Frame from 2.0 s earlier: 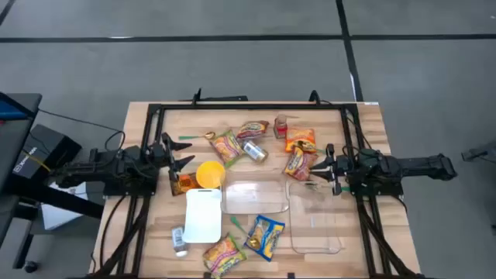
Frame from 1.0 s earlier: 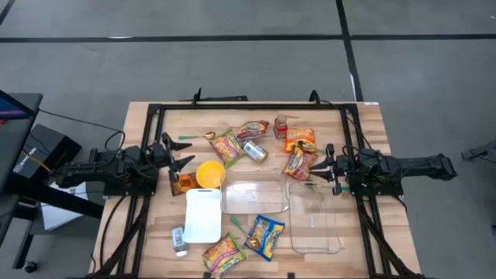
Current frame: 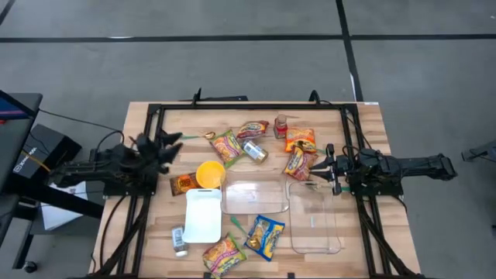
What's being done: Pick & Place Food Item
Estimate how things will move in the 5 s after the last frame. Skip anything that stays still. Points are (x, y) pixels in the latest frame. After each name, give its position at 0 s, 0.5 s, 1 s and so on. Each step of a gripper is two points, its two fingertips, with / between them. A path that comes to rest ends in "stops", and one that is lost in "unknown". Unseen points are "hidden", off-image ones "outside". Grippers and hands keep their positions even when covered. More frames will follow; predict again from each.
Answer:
robot's left gripper: (181, 133)/(181, 142) (152, 120)/(145, 128) (146, 111)/(139, 118) (158, 107)/(150, 112) (162, 108)/(156, 113) (159, 107)/(151, 113) (175, 92)/(175, 101) (190, 89)/(199, 101) (197, 92)/(208, 104) (190, 89)/(201, 100) (192, 92)/(202, 104)
robot's right gripper: (309, 172)/(309, 169) (309, 172)/(309, 169) (342, 148)/(341, 144) (417, 124)/(415, 120) (427, 111)/(425, 107) (412, 105)/(410, 101) (390, 97)/(388, 94) (350, 108)/(347, 96) (305, 110)/(309, 98) (277, 103)/(284, 92) (275, 109)/(283, 101)

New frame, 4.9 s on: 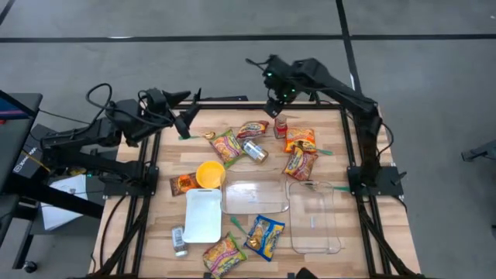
robot's left gripper: (192, 92)/(202, 104) (196, 98)/(205, 111) stops
robot's right gripper: (273, 107)/(282, 98) (273, 117)/(282, 109) (273, 119)/(286, 109) (274, 120)/(287, 109) (276, 126)/(287, 114) (277, 125)/(287, 114) (278, 128)/(288, 118) (277, 128)/(287, 118) (278, 126)/(286, 119) (280, 125)/(285, 119) (282, 118)/(288, 113)

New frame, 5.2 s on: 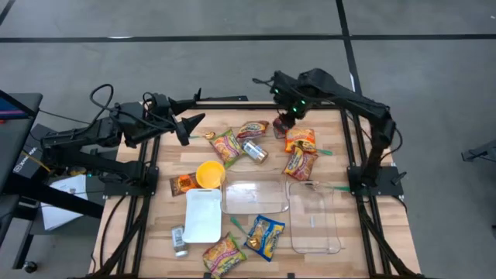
small glass spice jar: (279, 122) (289, 146) hidden hidden hidden hidden hidden hidden hidden hidden hidden
robot's left gripper: (197, 102)/(205, 113) (197, 102)/(205, 113) (199, 105)/(207, 118) (202, 110)/(208, 121) (205, 125)/(208, 136) (205, 131)/(205, 144) stops
robot's right gripper: (286, 125)/(292, 119) (298, 171)/(304, 164) (305, 221)/(313, 216) (319, 246)/(326, 240) (313, 238)/(319, 230) (306, 231)/(310, 222) (302, 234)/(306, 226) (300, 237)/(304, 229) (302, 244)/(306, 235) (300, 247)/(305, 236) (298, 240)/(305, 229)

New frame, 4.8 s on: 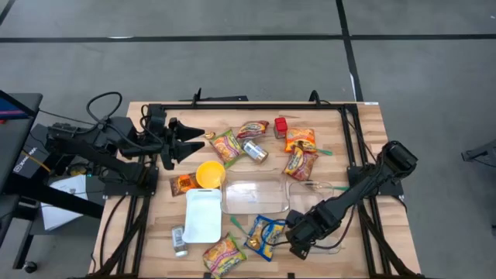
robot's left gripper: (205, 131)/(205, 143) (205, 129)/(205, 143) (201, 107)/(204, 122) (199, 102)/(204, 115) stops
robot's right gripper: (300, 246)/(306, 235) (296, 220)/(303, 211) (298, 162)/(306, 157) (286, 132)/(298, 128) (279, 113)/(294, 107) (274, 120)/(289, 115) (275, 120)/(290, 115) (276, 126)/(291, 122) (273, 126)/(288, 122) (274, 130)/(289, 125) (273, 130)/(287, 126)

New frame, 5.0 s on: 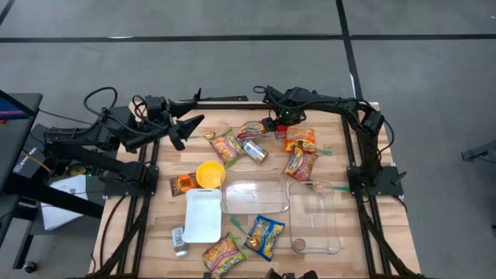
red-lidded spice tin: (281, 128) (281, 128) (281, 128) (281, 129) (281, 130) (286, 132) (291, 138) (299, 159) (307, 179) (314, 197) (316, 207)
robot's left gripper: (198, 103)/(205, 115) (198, 103)/(204, 115) (198, 103)/(204, 115) (198, 103)/(205, 115) (198, 103)/(205, 115) (198, 103)/(205, 115) (198, 103)/(205, 115) (207, 108)/(213, 120) stops
robot's right gripper: (273, 130)/(287, 126) (275, 129)/(285, 126) (276, 130)/(285, 127) (276, 132)/(284, 129) (276, 130)/(285, 126) (282, 128)/(290, 124) (292, 141)/(299, 135) (299, 167)/(306, 160) (305, 185)/(314, 179) (317, 203)/(327, 199) (322, 212)/(333, 210)

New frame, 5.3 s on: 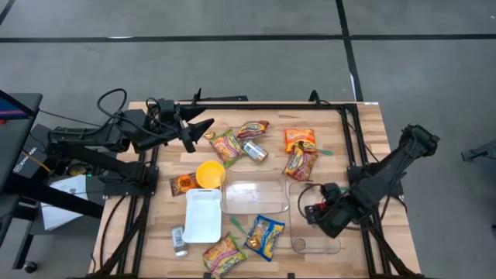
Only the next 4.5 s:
red-lidded spice tin: (317, 212) (311, 222) (307, 228) (307, 232) (308, 234) (309, 235) (309, 235) (310, 236) (312, 243) (312, 244)
robot's right gripper: (316, 217)/(327, 216) (310, 226)/(321, 224) (305, 232)/(316, 232) (306, 236)/(318, 235) (303, 238)/(316, 237) (306, 226)/(319, 225) (308, 215)/(309, 215) (306, 222)/(306, 222) (314, 231)/(314, 231) (314, 224)/(314, 224)

